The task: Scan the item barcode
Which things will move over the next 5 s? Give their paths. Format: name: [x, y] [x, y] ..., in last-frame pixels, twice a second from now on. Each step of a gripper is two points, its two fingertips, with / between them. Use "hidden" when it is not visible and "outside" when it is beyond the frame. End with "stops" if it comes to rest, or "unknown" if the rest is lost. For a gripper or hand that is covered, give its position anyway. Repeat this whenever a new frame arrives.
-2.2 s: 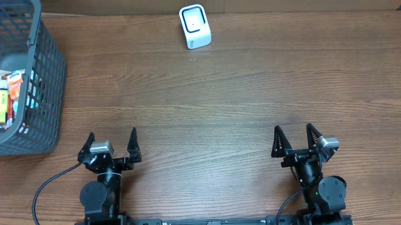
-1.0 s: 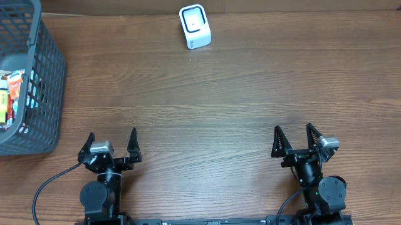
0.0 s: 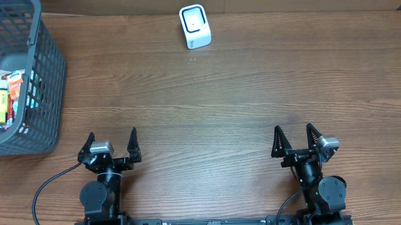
teal wipes packet: [24, 99] [24, 99] [24, 99] [24, 99] [24, 99] hidden hidden [24, 99] [24, 99] [24, 99] [23, 89]
left gripper: [92, 133]/[134, 128] [85, 125]/[133, 125] [71, 127]/[128, 130] [33, 137]/[111, 140] [5, 115]/[102, 117] [21, 64]/[114, 67] [30, 34]/[93, 39] [0, 43]/[19, 43] [0, 76]/[11, 74] [1, 81]/[20, 81] [9, 87]/[28, 86]

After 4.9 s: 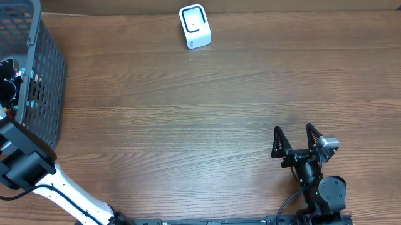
teal wipes packet: [24, 89] [22, 86] hidden [60, 61] [172, 66] [239, 95] [259, 106] [258, 109] stops
small orange packet: hidden hidden hidden [30, 51] hidden hidden hidden hidden [259, 108] stops
green-lidded jar: hidden hidden hidden [85, 66] [179, 83] [237, 110] [256, 116] stops
left gripper: [9, 88]/[28, 86] [7, 86]/[26, 84] outside [53, 68]/[82, 65] [160, 72]/[187, 74] [229, 99]/[252, 103] [249, 109]/[270, 114] [249, 111]/[273, 116] [250, 104]/[278, 110] [250, 102]/[274, 107] [250, 107]/[270, 111]

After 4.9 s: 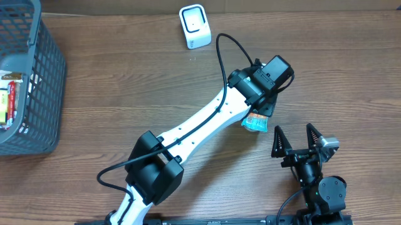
small orange packet: [259, 108] [259, 108] hidden hidden [212, 101] [202, 119] [202, 119] hidden hidden hidden [202, 119]
left gripper: [250, 106]/[271, 111] [250, 108]/[269, 112] [248, 107]/[267, 112] [235, 99]/[253, 104] [207, 100]/[226, 104] [201, 110]/[226, 115] [220, 93]/[249, 98] [237, 100]/[268, 106] [244, 108]/[273, 115] [245, 112]/[270, 117] [245, 110]/[265, 115]

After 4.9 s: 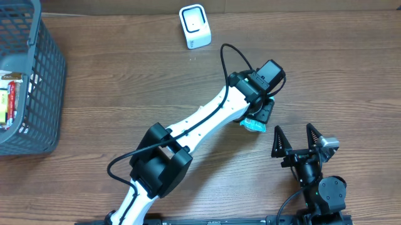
teal wipes packet: [258, 109] [245, 103] [233, 97] [229, 121] stops
left gripper: [247, 111]/[268, 116] [236, 105]/[256, 109] [224, 99]/[244, 103] [219, 116]/[241, 120] [198, 103]/[221, 105] [174, 105]/[197, 105] [173, 116]/[195, 117] [167, 96]/[189, 97] [66, 26]/[100, 29] outside outside

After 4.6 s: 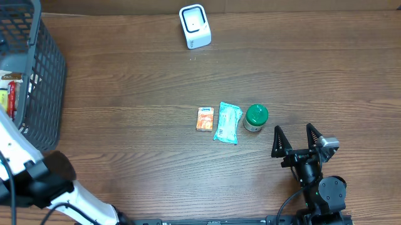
beige snack pouch: [9, 99] [9, 99] [9, 99] [9, 99] [11, 97] [1, 70] [13, 43] [111, 67] [160, 105] [167, 121] [165, 120]
red stick packet: [11, 104] [11, 104] [11, 104] [11, 104] [12, 100] [0, 84] [13, 63] [107, 82] [159, 113] [169, 128] [172, 129]
yellow highlighter: [3, 106] [3, 105] [4, 104] [5, 103] [7, 100] hidden hidden hidden hidden hidden [165, 128]
left gripper: outside outside outside [0, 97]/[19, 95] [3, 97]/[18, 96] outside [0, 53]/[14, 50] [92, 72]/[119, 69] [148, 105]/[170, 104] [156, 116]/[178, 114] [152, 98]/[178, 94]

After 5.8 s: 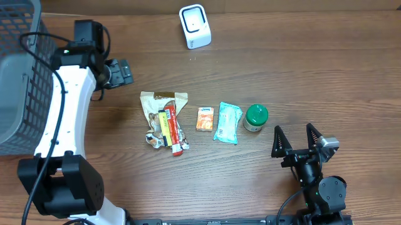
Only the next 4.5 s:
right gripper: [277, 126]/[309, 124] [278, 125]/[310, 123] [280, 127]/[313, 125] [291, 116]/[329, 116] [296, 94]/[338, 95] [254, 92]/[285, 83] [207, 120]/[220, 100] [177, 139]/[181, 113] [177, 143]/[180, 118] [175, 148]/[178, 123]

